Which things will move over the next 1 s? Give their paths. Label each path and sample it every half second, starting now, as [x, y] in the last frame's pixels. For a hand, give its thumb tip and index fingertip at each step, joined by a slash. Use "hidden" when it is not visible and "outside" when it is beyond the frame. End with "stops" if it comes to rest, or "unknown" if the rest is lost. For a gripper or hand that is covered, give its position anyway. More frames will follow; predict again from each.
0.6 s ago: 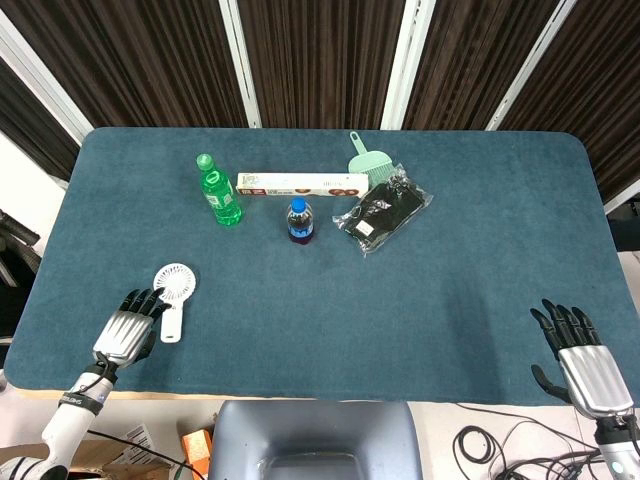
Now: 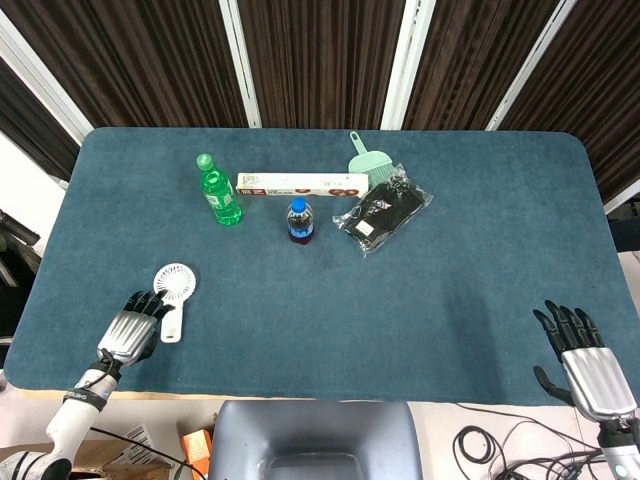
left robot hand: [157, 334]/[174, 308] [158, 334]/[175, 306] [159, 322]/[176, 284]

